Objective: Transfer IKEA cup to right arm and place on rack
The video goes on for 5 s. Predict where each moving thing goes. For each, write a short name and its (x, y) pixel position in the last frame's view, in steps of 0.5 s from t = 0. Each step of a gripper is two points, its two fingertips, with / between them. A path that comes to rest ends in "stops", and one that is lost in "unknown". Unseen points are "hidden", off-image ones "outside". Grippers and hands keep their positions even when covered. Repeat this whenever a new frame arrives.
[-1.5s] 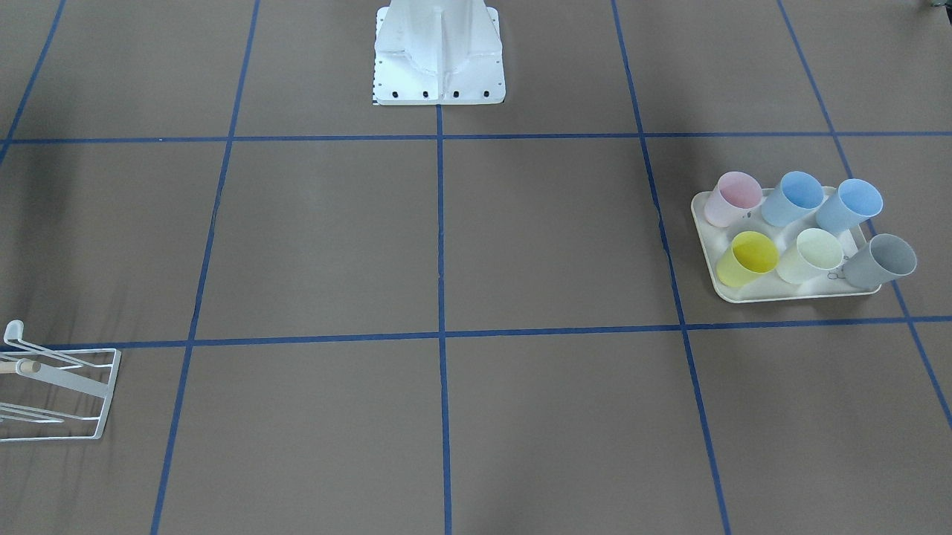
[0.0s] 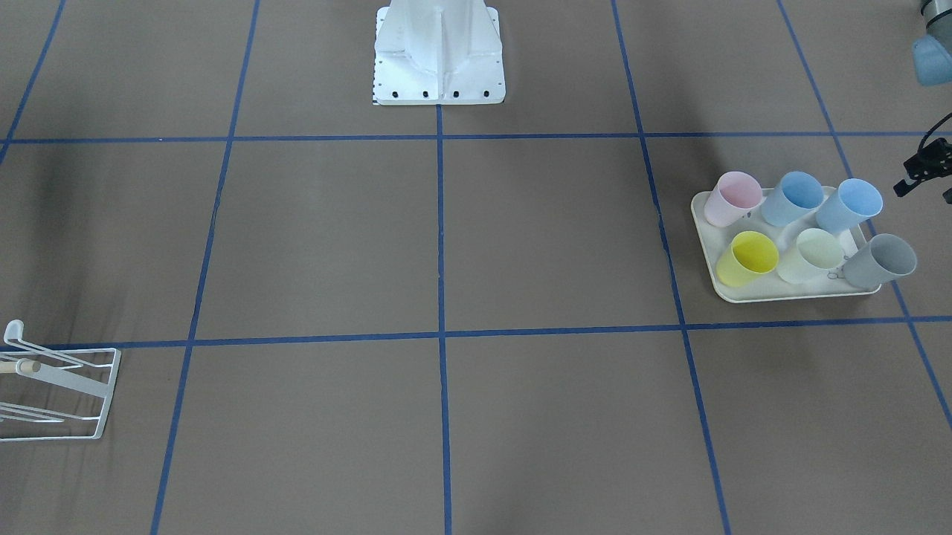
light blue cup: (849, 205) (849, 205) (849, 205) (849, 205) (849, 202) (870, 193) (890, 184) (827, 190) (736, 185) (642, 172) (548, 160)
robot's left gripper: (945, 200)/(899, 193) (929, 201)/(885, 192) (899, 204)/(855, 193) (891, 207)/(851, 197) (868, 205)/(863, 204) (898, 192)/(897, 192) (918, 182)/(916, 182) (866, 185)/(864, 184) (693, 208)/(692, 207) (564, 190)/(563, 189) (531, 166)/(531, 166)
robot's right gripper: outside outside outside outside outside outside (10, 212)/outside (111, 218)/(60, 229) (254, 233)/(206, 235) (333, 210)/(298, 210) (362, 169)/(356, 176)

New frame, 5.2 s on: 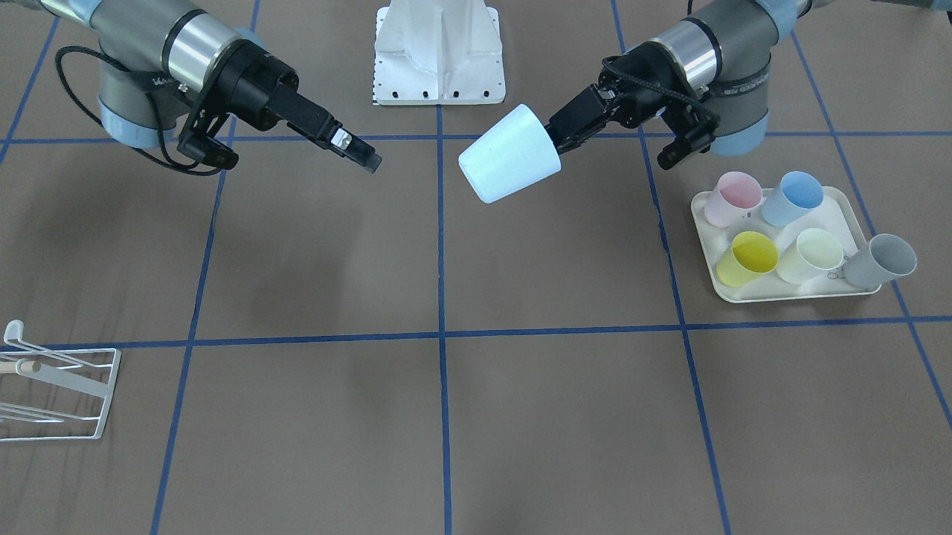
light blue cup: (510, 155) (480, 148) (456, 143) (443, 142) (430, 142) (419, 141) (418, 138) (356, 164) (240, 215) (121, 264) (14, 300)
robot's left gripper: (517, 160)/(517, 159) (491, 148)/(492, 147) (461, 155)/(461, 154) (450, 159)/(450, 158) (439, 152)/(439, 151) (432, 146)/(431, 145) (429, 143)/(428, 142) (447, 152)/(438, 133) (473, 165)/(463, 143) (479, 181)/(462, 158) (478, 185)/(461, 164)
robot's right gripper: (371, 157)/(378, 165) (376, 147)/(396, 153) (384, 147)/(402, 153) (390, 145)/(405, 153) (392, 150)/(405, 158) (393, 153)/(406, 160) (402, 156)/(410, 161) (389, 159)/(399, 164) (270, 207)/(276, 214) (100, 283)/(84, 288) outside

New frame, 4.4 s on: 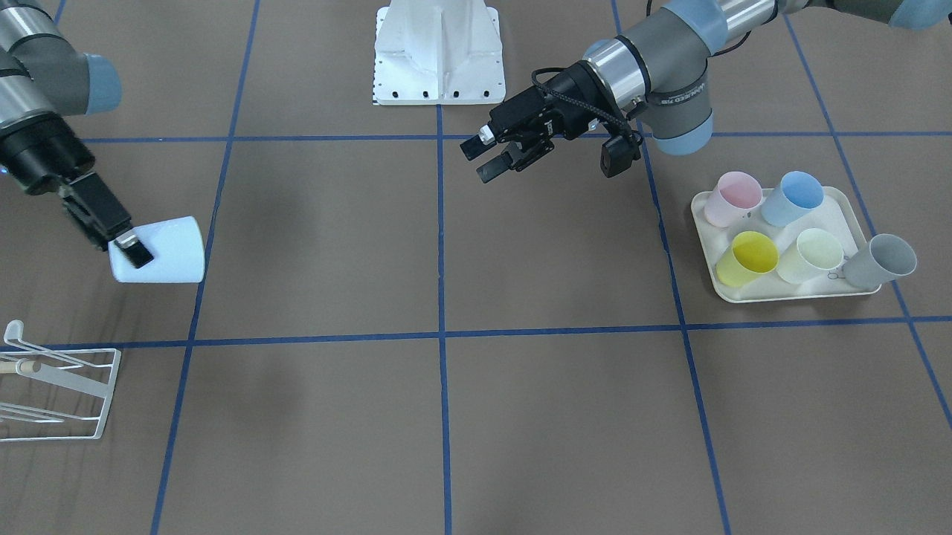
light blue cup: (158, 251) (31, 295) (13, 301) (10, 302) (8, 305) (7, 312) (6, 326) (21, 329) (35, 332) stops
robot's left gripper: (479, 178)/(464, 155) (478, 184)/(461, 163) (478, 186)/(460, 165) (479, 186)/(461, 165) (477, 185)/(460, 164) (477, 185)/(459, 164) (476, 183)/(458, 161) (474, 181)/(456, 160) (487, 189)/(466, 165) (573, 206)/(533, 178) (765, 223)/(702, 202)
robot's right gripper: (145, 264)/(137, 271) (5, 305)/outside outside outside outside outside outside outside (14, 326)/outside (49, 302)/outside (112, 263)/(67, 268)

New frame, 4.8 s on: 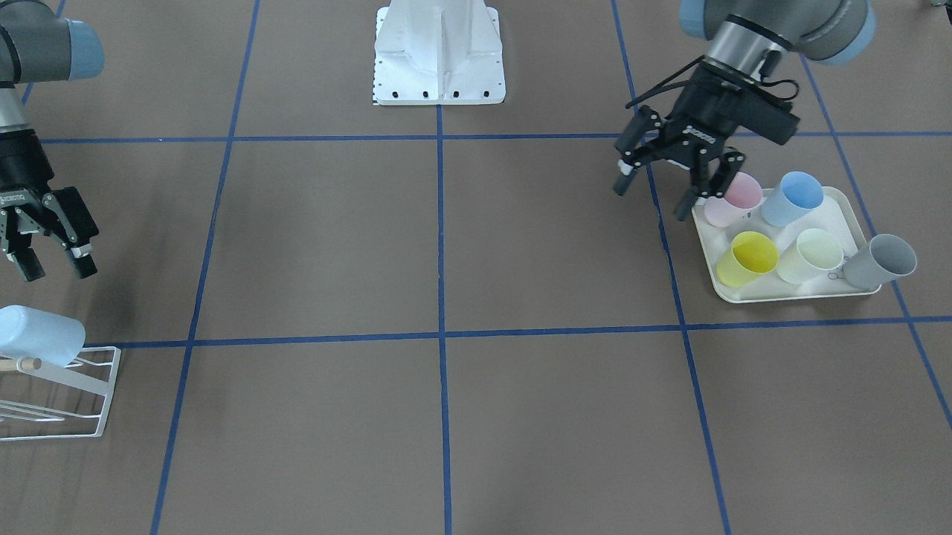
grey cup: (879, 262) (879, 262) (879, 262) (879, 262) (879, 262) (879, 262) (879, 262) (884, 258) (901, 244) (919, 229) (871, 211)
robot's left gripper: (673, 218)/(618, 194) (867, 232)/(797, 212) outside/(936, 252) outside/(936, 261) outside/(907, 241) (949, 254)/(901, 243) (935, 257)/(895, 248) (914, 258)/(885, 251) (902, 254)/(901, 254) outside outside/(951, 193)
robot's right gripper: (86, 277)/(37, 280) (129, 258)/(84, 263) (148, 253)/(104, 258) (165, 249)/(122, 255) (175, 247)/(132, 254) (183, 246)/(140, 253) (186, 246)/(143, 253) (186, 245)/(143, 253) (186, 246)/(142, 253) (189, 245)/(146, 254) (201, 240)/(160, 250)

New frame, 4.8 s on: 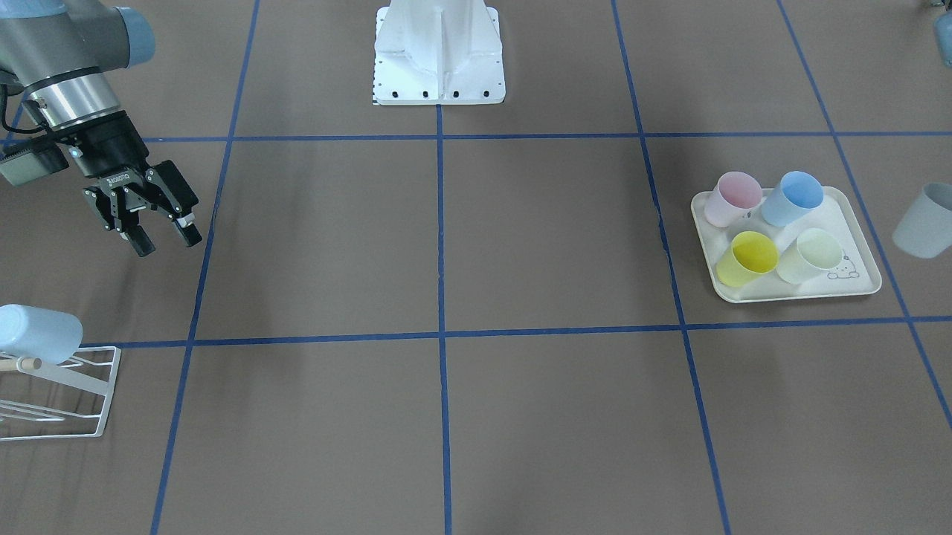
grey cup: (928, 221) (800, 197) (672, 173) (544, 149) (493, 134) (453, 123) (431, 122) (426, 119) (421, 117) (415, 112) (408, 108)
robot's left gripper: outside (885, 177)/(884, 176) (715, 184)/(715, 183) (556, 157)/(556, 156) (505, 130)/(505, 130) (469, 129)/(469, 129) (449, 128)/(449, 128) (443, 127)/(443, 126) (439, 126)/(439, 125) (435, 120)/(435, 119) (427, 114)/(427, 113)
robot's right gripper: (195, 244)/(152, 253) (218, 224)/(183, 235) (265, 172)/(245, 185) (297, 116)/(293, 129) (317, 78)/(322, 92) (356, 91)/(357, 103) (377, 107)/(375, 117) (386, 112)/(382, 121) (392, 119)/(388, 127) (398, 125)/(393, 132) (400, 128)/(396, 134)

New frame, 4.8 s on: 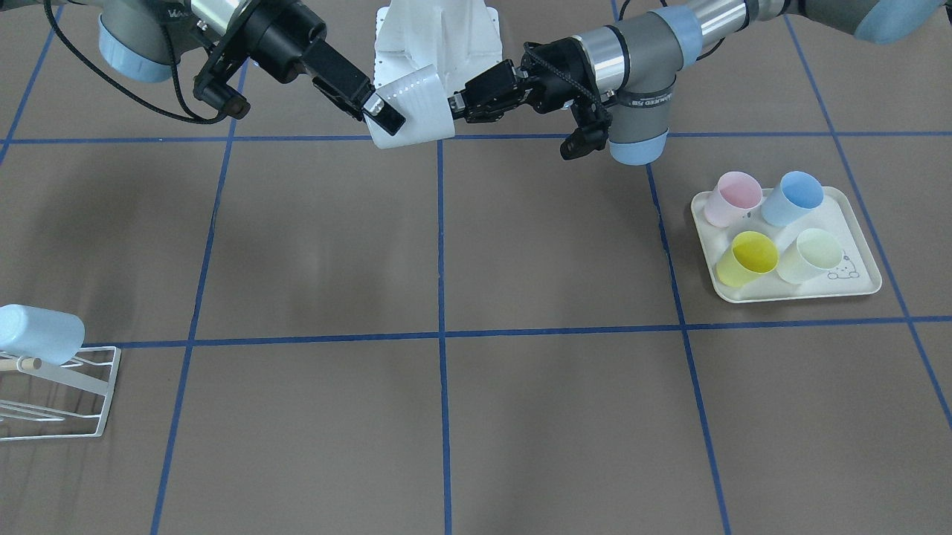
grey cup: (411, 108) (404, 108) (398, 108) (392, 107) (256, 167) (107, 233) hidden hidden hidden hidden hidden
robot's left gripper: (430, 116)/(430, 116) (425, 113)/(425, 112) (427, 125)/(427, 112) (443, 137)/(446, 113) (465, 155)/(466, 129) (471, 164)/(468, 137) stops
robot's right gripper: (399, 127)/(394, 134) (404, 132)/(401, 137) (403, 130)/(400, 134) (385, 135)/(383, 139) (293, 177)/(293, 180) (103, 258)/(86, 259) outside outside outside outside outside

